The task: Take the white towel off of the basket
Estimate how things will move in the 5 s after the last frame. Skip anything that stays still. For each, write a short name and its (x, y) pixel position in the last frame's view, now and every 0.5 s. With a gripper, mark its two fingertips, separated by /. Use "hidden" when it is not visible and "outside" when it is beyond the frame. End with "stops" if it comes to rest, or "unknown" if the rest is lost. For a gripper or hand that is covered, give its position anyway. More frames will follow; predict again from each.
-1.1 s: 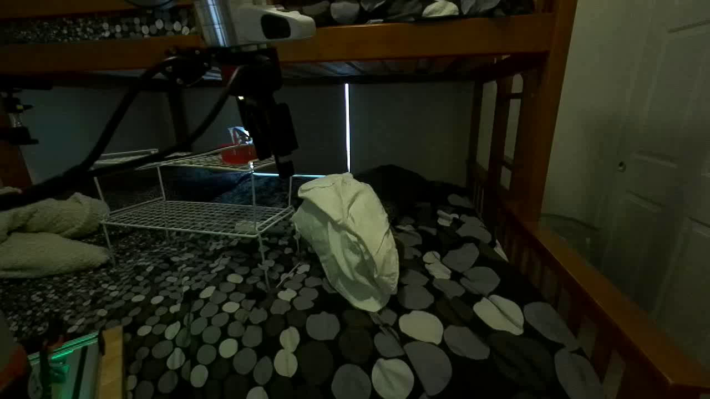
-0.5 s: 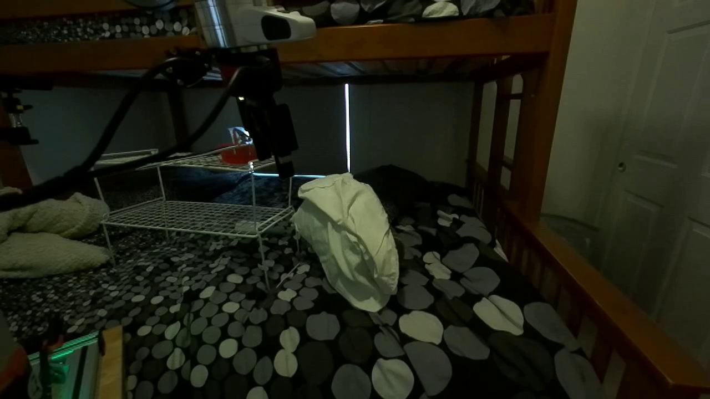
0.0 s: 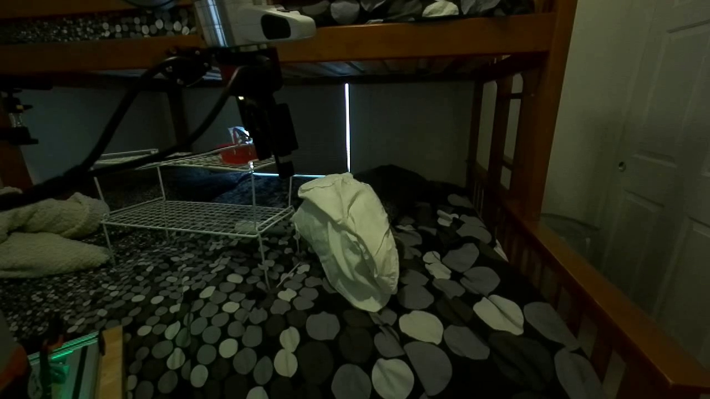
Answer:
white towel: (349, 236) (349, 236) (349, 236) (349, 236) (349, 236) (349, 237) (350, 238) (353, 233) (363, 223) (391, 216) (458, 215)
gripper: (288, 177)/(267, 161) (291, 175)/(269, 159) (327, 170)/(294, 164) (356, 187)/(324, 188) (349, 175)/(320, 174) (349, 181)/(331, 180) (342, 190)/(339, 190) (347, 180)/(347, 180) (389, 121)/(389, 121) (417, 91)/(416, 91) (521, 46)/(521, 46)

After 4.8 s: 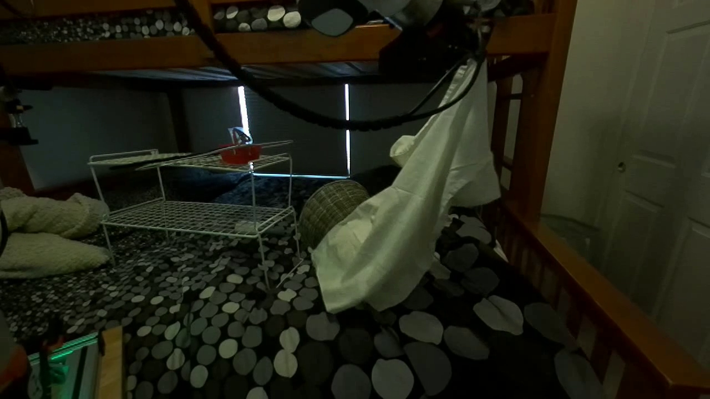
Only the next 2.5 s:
white towel: (416, 207) (520, 226) (544, 209) (563, 190) (546, 232) (519, 288)
gripper: (483, 57)/(483, 57) (532, 46)/(532, 46) outside outside (537, 71)/(537, 71) (516, 162)/(505, 152)

